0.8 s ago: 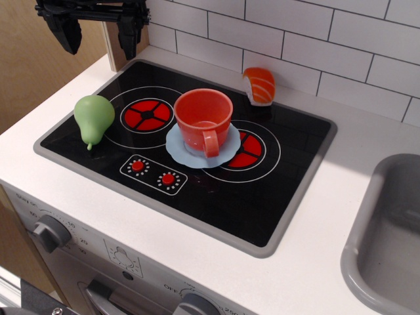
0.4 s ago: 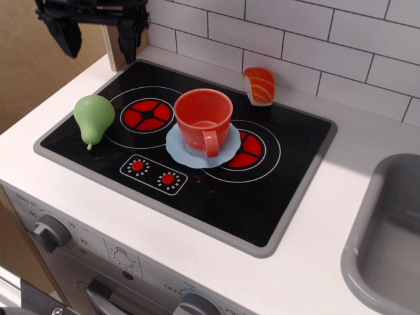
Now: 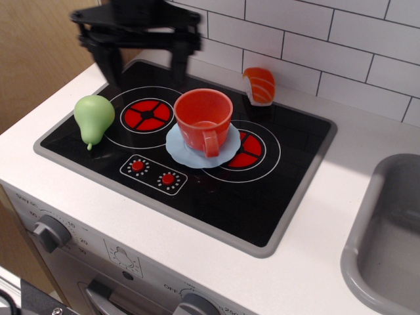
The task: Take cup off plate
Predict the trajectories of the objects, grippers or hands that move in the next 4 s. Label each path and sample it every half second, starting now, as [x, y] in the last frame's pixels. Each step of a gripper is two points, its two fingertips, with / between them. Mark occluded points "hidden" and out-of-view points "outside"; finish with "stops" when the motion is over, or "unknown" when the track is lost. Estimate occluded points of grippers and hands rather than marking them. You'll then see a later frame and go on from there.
red cup: [203, 121] [203, 121] [203, 121] [203, 120] [202, 117] [200, 99] [228, 126] [245, 152] [249, 162]
black gripper: [115, 86]/[178, 86] [156, 122]/[227, 121] [176, 153]/[241, 151] [183, 163]/[240, 160] [193, 159]/[226, 158] [194, 142]/[218, 141] [212, 172]/[236, 174] [221, 196]/[251, 200] [213, 201]/[263, 208]

